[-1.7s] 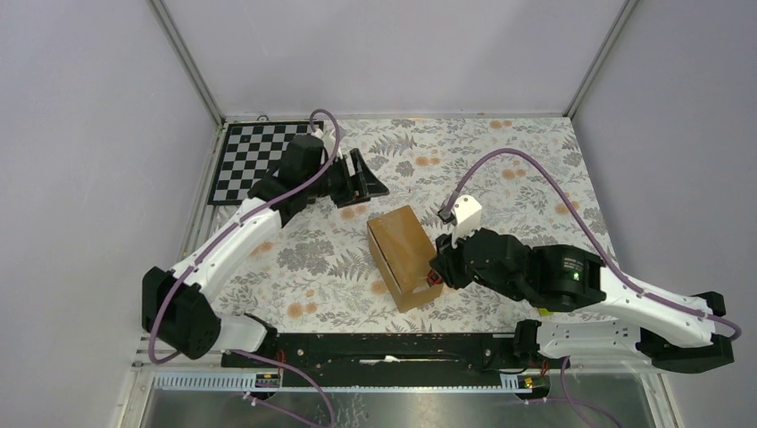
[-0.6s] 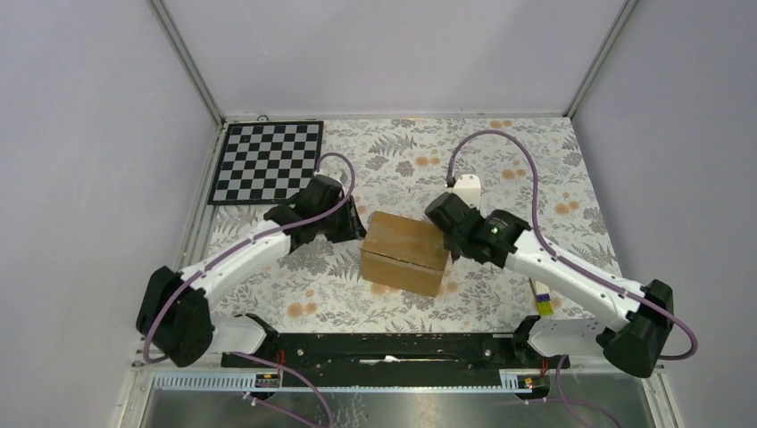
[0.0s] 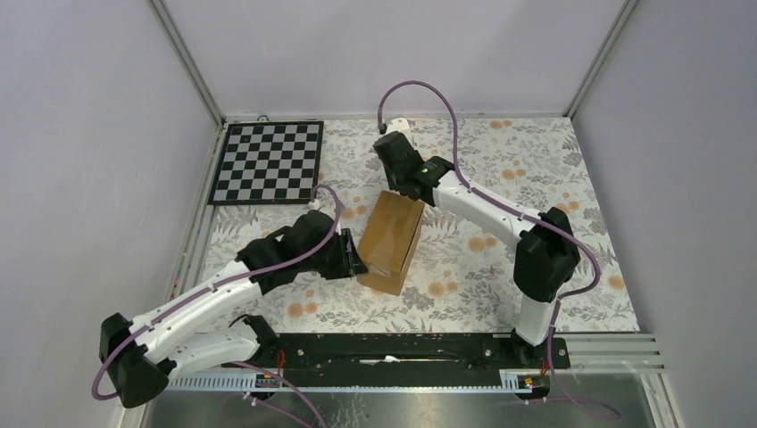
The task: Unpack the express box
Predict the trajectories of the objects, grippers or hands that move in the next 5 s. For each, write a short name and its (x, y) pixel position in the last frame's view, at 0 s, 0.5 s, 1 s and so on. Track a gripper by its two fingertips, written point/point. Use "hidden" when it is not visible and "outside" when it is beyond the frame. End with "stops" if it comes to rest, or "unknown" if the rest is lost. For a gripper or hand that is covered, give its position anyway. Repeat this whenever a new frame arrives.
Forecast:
brown cardboard box: (389, 242) (389, 242) (388, 254) (388, 262) stops
red utility knife: hidden hidden hidden hidden (413, 221) (413, 226) (414, 232) (414, 233) (413, 234) (413, 236) (415, 241)
robot's left gripper: (360, 270)/(367, 269) (340, 229)/(346, 227) (367, 272)/(372, 272) (357, 241)/(368, 240) (373, 221)/(382, 219) stops
robot's right gripper: (396, 176)/(403, 173) (441, 172)/(448, 171) (412, 204)/(420, 202) (412, 201)/(420, 199) (415, 197)/(424, 194) (409, 213)/(418, 209) (410, 219)/(418, 215) (407, 222)/(415, 218) (407, 222)/(416, 218) (410, 223)/(418, 219) (410, 229)/(418, 225)

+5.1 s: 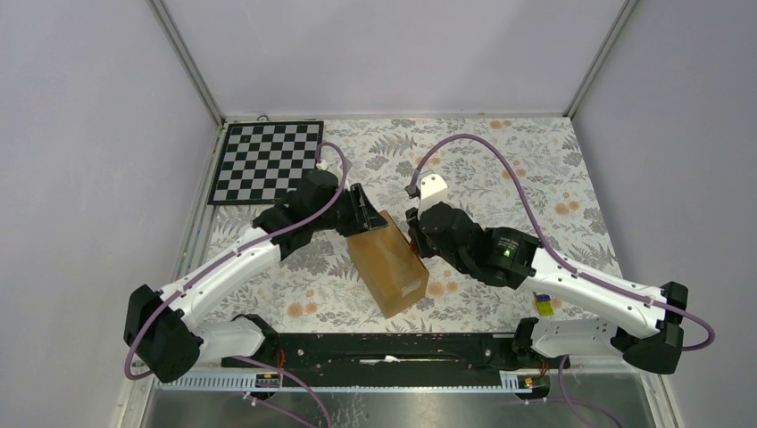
red utility knife: (415, 244) (415, 244) (417, 247) (419, 252) (421, 255) (427, 260) (432, 262) (435, 259) (433, 243) (430, 237) (427, 231)
robot's left gripper: (378, 224)/(386, 221) (405, 212)/(412, 208) (399, 219)/(406, 215) (393, 215)/(399, 211) (390, 213)/(396, 210) (388, 212)/(395, 208) (387, 211)/(394, 207) (380, 201)/(398, 195) (352, 194)/(374, 190) (340, 213)/(361, 212) (353, 221)/(371, 222)
robot's right gripper: (410, 232)/(418, 227) (408, 232)/(416, 228) (410, 235)/(417, 230) (414, 241)/(421, 236) (416, 244)/(424, 240) (422, 249)/(430, 245) (427, 250)/(435, 246) (430, 246)/(438, 242) (431, 227)/(439, 224) (430, 222)/(438, 219) (423, 219)/(431, 215)

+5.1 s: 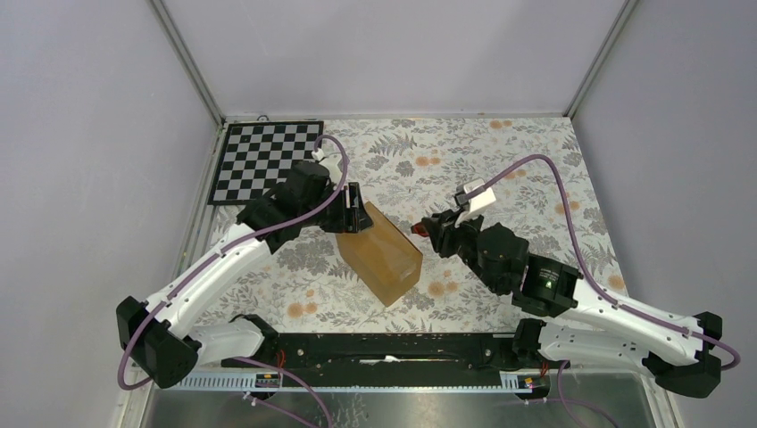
brown cardboard box: (378, 253) (378, 253) (378, 253) (375, 249) (377, 245) (376, 242) (373, 239) (370, 249) stops
red utility knife: (426, 229) (450, 240) (429, 276) (413, 266) (421, 256) (421, 251) (418, 244) (420, 243) (441, 234) (455, 231) (445, 229)
robot's left gripper: (354, 221)/(372, 222) (321, 198)/(336, 194) (329, 205)/(337, 202) (329, 216)/(337, 213) (322, 204)/(335, 200) (361, 156)/(378, 153) (363, 183)/(376, 181) (352, 202)/(365, 201) (359, 178)/(378, 178) (361, 188)/(381, 188) (336, 197)/(362, 195)
robot's right gripper: (424, 218)/(431, 214) (449, 223)/(458, 221) (425, 263)/(433, 261) (410, 250)/(418, 249) (420, 238)/(428, 237) (420, 234)/(428, 234) (419, 228)/(427, 228) (418, 224)/(426, 223) (445, 214)/(453, 215) (468, 216)/(472, 220) (459, 213)/(462, 217)

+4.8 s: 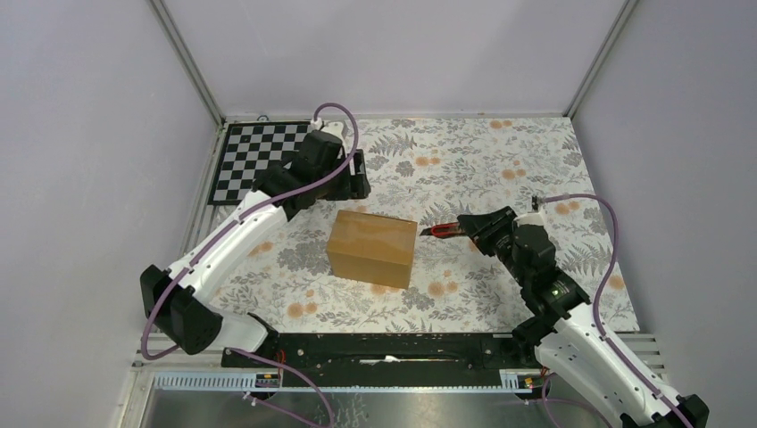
robot's left gripper: (342, 189)/(368, 187) (332, 203)/(358, 201) (328, 205)/(356, 203) (330, 191)/(359, 190) (340, 188)/(367, 189) (312, 191)/(342, 188) (312, 207)/(341, 201) (319, 211)/(346, 203) stops
robot's right gripper: (460, 216)/(463, 220) (462, 214)/(464, 218) (462, 220)/(465, 225) (449, 216)/(453, 220) (437, 219)/(442, 222) (454, 228)/(457, 232) (451, 221)/(453, 225) stops

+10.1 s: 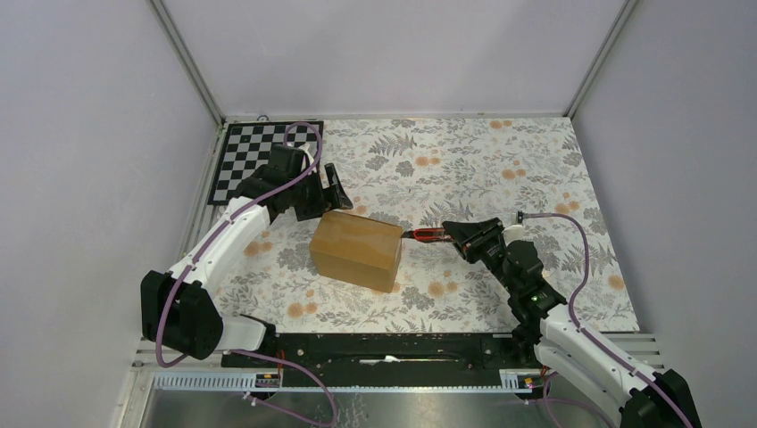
brown cardboard box: (356, 251) (356, 251) (356, 251) (344, 254) (344, 254) (344, 254) (344, 254) (344, 255) (339, 262) stops
red utility knife: (427, 235) (428, 243) (422, 251) (400, 262) (408, 262) (412, 246) (407, 222) (383, 226) (377, 234) (379, 238) (387, 241)
robot's left gripper: (326, 213)/(351, 204) (326, 212)/(351, 203) (338, 204)/(362, 195) (369, 191)/(391, 184) (380, 183)/(402, 178) (339, 195)/(370, 188) (324, 238)/(357, 218) (318, 255)/(345, 226) (327, 252)/(354, 225) (337, 232)/(369, 209) (304, 239)/(338, 219)
robot's right gripper: (444, 222)/(445, 226) (443, 226)/(445, 230) (431, 236)/(435, 239) (407, 244)/(411, 246) (413, 245)/(418, 246) (424, 230)/(430, 229) (409, 205)/(416, 204) (384, 213)/(390, 210) (377, 220)/(383, 217) (378, 223)/(384, 220) (388, 226)/(394, 223)

